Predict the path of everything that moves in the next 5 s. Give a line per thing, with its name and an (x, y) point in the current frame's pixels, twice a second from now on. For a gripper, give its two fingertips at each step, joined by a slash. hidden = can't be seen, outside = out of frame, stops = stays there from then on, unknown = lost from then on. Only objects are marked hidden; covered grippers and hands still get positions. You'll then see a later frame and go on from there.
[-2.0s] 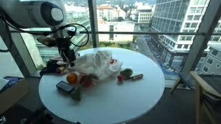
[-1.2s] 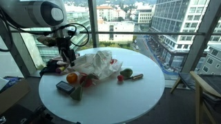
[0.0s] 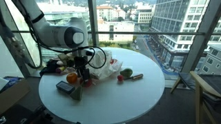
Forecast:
red plush radish with green leaves: (84, 85) (84, 84) (84, 84) (80, 83) (72, 73) (79, 55) (86, 52) (89, 57) (92, 62) hidden hidden
gripper: (86, 84)/(79, 78) (93, 84)/(86, 78) (89, 83)/(86, 81) (85, 84)/(84, 83) (72, 76)/(71, 75) (80, 55)/(80, 54) (92, 43)/(91, 43) (97, 54)/(96, 53) (94, 57)/(90, 55) (86, 63)/(80, 59) (76, 75)/(69, 71)

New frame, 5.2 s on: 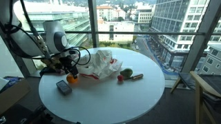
orange fruit: (72, 78) (72, 77) (73, 75) (73, 71) (72, 59) (82, 55) (96, 54) (98, 55) (92, 59) (88, 62) (85, 64)
gripper: (75, 78)/(67, 74) (75, 81)/(66, 77) (73, 81)/(68, 78) (71, 81)/(66, 79) (66, 68)/(61, 67) (87, 52)/(83, 50) (102, 53)/(97, 52) (100, 61)/(96, 60) (93, 61)/(89, 60) (85, 66)/(80, 63) (82, 67)/(75, 64)

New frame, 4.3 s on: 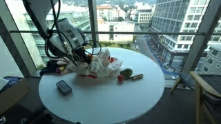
orange fruit: (89, 61) (86, 63) (83, 65) (81, 66) stops
dark rectangular box: (64, 88) (64, 88) (64, 88) (64, 88) (64, 88) (64, 88) (64, 88) (65, 88) (67, 86) (66, 78) (70, 66)
gripper: (89, 64)/(85, 62) (83, 68)/(76, 65) (78, 66)/(71, 64) (69, 79)/(59, 78) (79, 74)/(65, 76) (79, 76)/(65, 80) (75, 82)/(60, 87) (74, 86)/(60, 90) (72, 87)/(64, 90) (71, 81)/(63, 82) (74, 67)/(67, 67)

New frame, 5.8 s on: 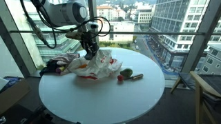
gripper: (94, 56)/(89, 54) (90, 59)/(85, 57) (90, 61)/(83, 58) (87, 58)/(78, 55) (84, 52)/(75, 47) (104, 55)/(98, 48) (116, 65)/(110, 58) (124, 70)/(119, 62) (127, 70)/(123, 63) (128, 74)/(124, 67) (130, 76)/(127, 71)

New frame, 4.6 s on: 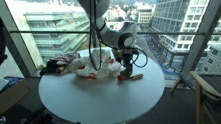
green pear: (127, 73) (128, 70) (130, 68) (122, 54) (102, 46) (92, 49) (89, 58) (87, 65) (84, 70) (82, 78) (82, 78)
gripper: (129, 75)/(125, 68) (130, 76)/(127, 71) (133, 71)/(130, 67) (125, 55)/(121, 53) (107, 43)/(103, 43) (85, 43)/(80, 43) (92, 54)/(86, 53) (92, 65)/(86, 63) (92, 60)/(84, 57) (99, 54)/(92, 49) (101, 63)/(98, 55)

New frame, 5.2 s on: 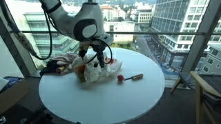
small red ball-shaped fruit: (120, 78) (120, 78) (120, 78) (120, 78) (120, 78) (120, 78) (120, 78) (121, 79) (123, 80) stops
gripper: (102, 67)/(101, 59) (111, 74)/(111, 65) (115, 76)/(116, 68) (117, 79)/(119, 71) (115, 80)/(118, 73) (115, 81)/(119, 74) (117, 82)/(119, 78) (117, 80)/(118, 78) (116, 79)/(117, 77) (115, 81)/(118, 76) (118, 83)/(123, 78)

